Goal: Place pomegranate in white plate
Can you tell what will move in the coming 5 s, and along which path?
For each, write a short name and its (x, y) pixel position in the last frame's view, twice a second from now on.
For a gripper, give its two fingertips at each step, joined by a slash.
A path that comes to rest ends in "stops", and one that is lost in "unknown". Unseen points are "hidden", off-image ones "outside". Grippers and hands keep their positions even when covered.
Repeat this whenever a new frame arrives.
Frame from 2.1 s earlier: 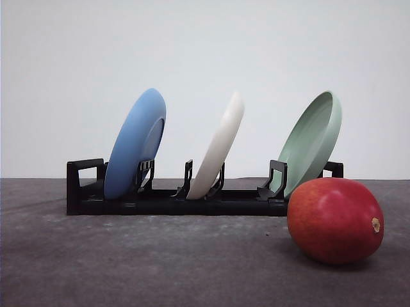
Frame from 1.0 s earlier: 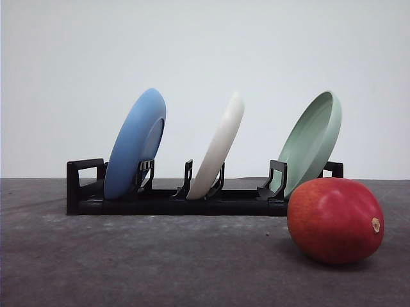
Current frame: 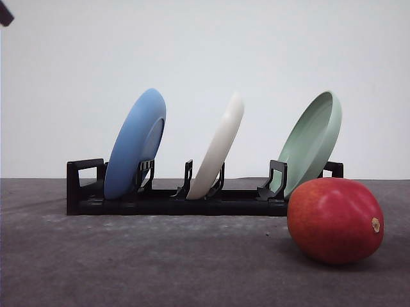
white plate: (216, 146) (216, 146) (216, 146) (216, 146) (216, 146) (216, 146) (215, 139) (210, 112) (221, 69) (169, 47) (106, 113)
robot's left gripper: outside/(10, 22) (79, 25)/(93, 15) (170, 73)/(187, 68) (219, 107)/(238, 106) (227, 139)/(245, 141) (242, 140)/(242, 140) (241, 127)/(242, 127) (232, 78)/(232, 78) (239, 13)/(240, 12) outside (127, 86)/(128, 86)
robot's right gripper: outside outside outside outside outside outside (409, 22)/outside stops

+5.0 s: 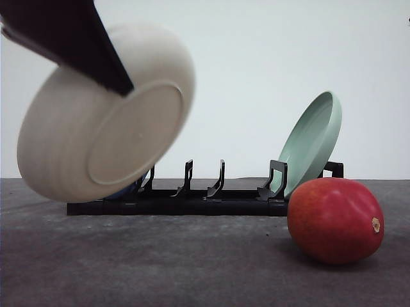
white plate: (106, 113) (151, 188) (166, 227) (161, 242) stops
red pomegranate: (335, 221) (335, 221) (335, 221) (335, 221) (335, 221) (335, 221) (335, 221) (336, 219) (338, 211) (340, 203) (287, 174)
robot's left gripper: (127, 86)/(128, 86) (160, 206)/(159, 207) (160, 245)/(157, 256) (157, 227)/(149, 272) (121, 104)/(138, 90) (30, 76)/(54, 67) outside/(27, 76) outside/(25, 79) stops
robot's right gripper: (409, 22)/outside (409, 22)/outside (409, 22)/outside (409, 22)/outside (409, 23)/outside (409, 22)/outside (381, 46)/(406, 62) (314, 121)/(361, 140) (291, 196)/(348, 206) (296, 234)/(347, 243) (247, 167)/(289, 182)

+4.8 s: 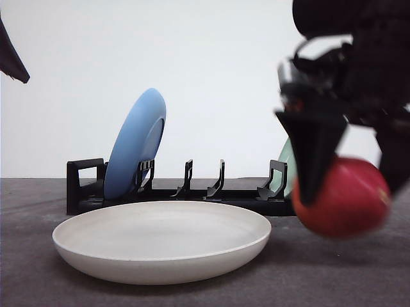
red pomegranate: (341, 198) (219, 160) (166, 200) (156, 209) stops
robot's left gripper: outside/(24, 80) outside/(24, 80) outside/(24, 80) outside/(24, 80) outside/(24, 80) outside/(24, 80) (3, 91)/(4, 91) outside outside outside outside
robot's right gripper: (303, 215)/(353, 223) (182, 164)/(223, 181) (130, 209)/(174, 220) (126, 216)/(180, 229) (180, 138)/(221, 157) (301, 140)/(339, 159) (365, 149)/(368, 150) (362, 144)/(365, 145) stops

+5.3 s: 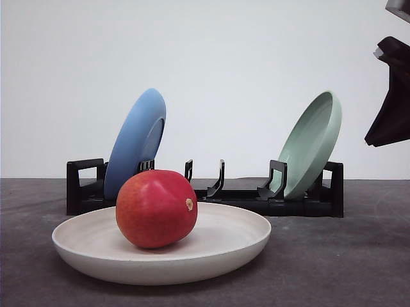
robot's right gripper: (361, 142)/(364, 143) (363, 134)/(366, 135) outside outside outside stops

